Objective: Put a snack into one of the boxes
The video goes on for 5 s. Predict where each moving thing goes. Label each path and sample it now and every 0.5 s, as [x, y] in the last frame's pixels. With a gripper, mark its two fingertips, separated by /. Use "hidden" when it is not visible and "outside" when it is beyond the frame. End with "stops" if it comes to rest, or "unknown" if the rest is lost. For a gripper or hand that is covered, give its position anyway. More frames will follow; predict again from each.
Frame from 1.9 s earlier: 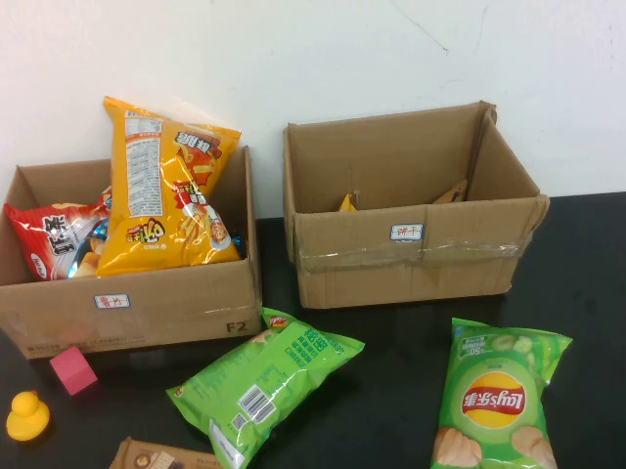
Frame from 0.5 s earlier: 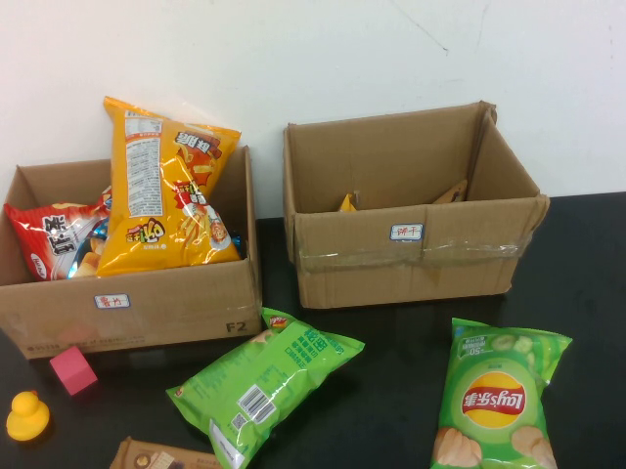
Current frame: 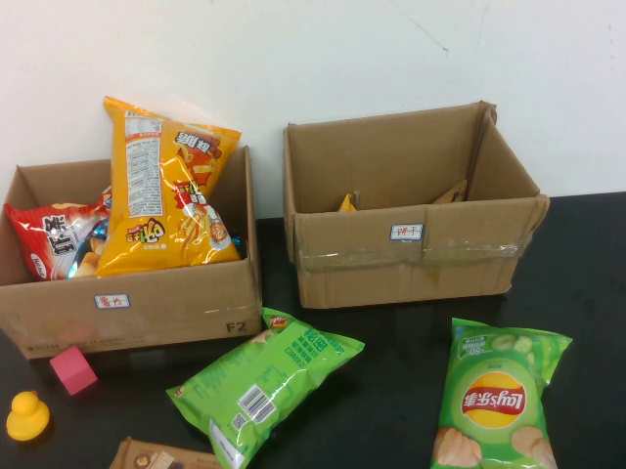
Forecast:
green snack bag with barcode: [262, 384] [262, 384] [262, 384] [262, 384] [262, 384] [264, 385] [188, 297] [112, 210] [64, 167] [64, 189] [68, 202]
robot's left gripper: outside outside [77, 427]/[77, 427] [232, 375]/[235, 378] [264, 337]/[306, 379] [271, 362]/[317, 397] [292, 358]/[310, 370] [190, 184]/[215, 195] [51, 151]/[76, 151] [59, 192]/[106, 190] [24, 134]/[86, 135]

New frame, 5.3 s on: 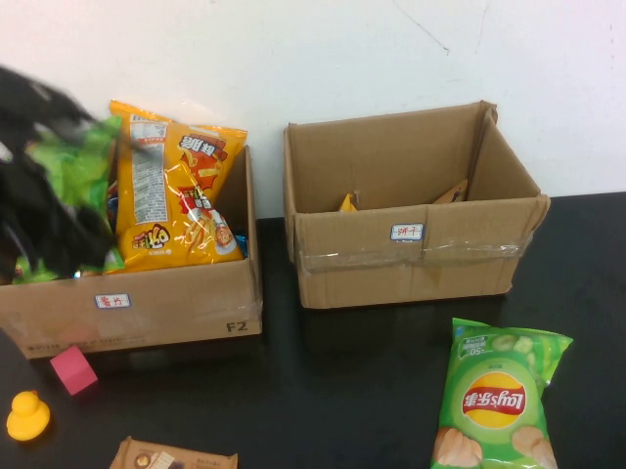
brown wafer packet: [172, 465] [172, 465] [172, 465] [172, 465] [172, 465] [172, 465] [172, 465] [172, 465] [182, 419] [199, 342] [216, 265]
robot's left gripper: [85, 213]/[128, 232] [182, 394]/[200, 464] [181, 456]/outside [166, 452]/outside [176, 430]/outside [169, 436]/outside [162, 437]/outside [169, 443]/outside [173, 453]/outside outside [190, 349]/[222, 378]

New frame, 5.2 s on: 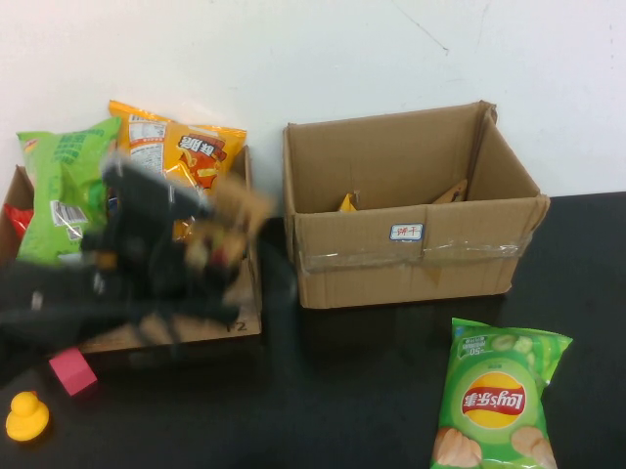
brown wafer packet: [223, 234] [302, 124] [334, 158] [349, 215] stops
robot's left gripper: [202, 247]/[242, 265] [293, 122]/[331, 133] [347, 134]/[395, 148] [324, 87]/[326, 87] [175, 235]/[175, 235] [90, 329]/[90, 329] [106, 352]/[106, 352] outside outside outside outside

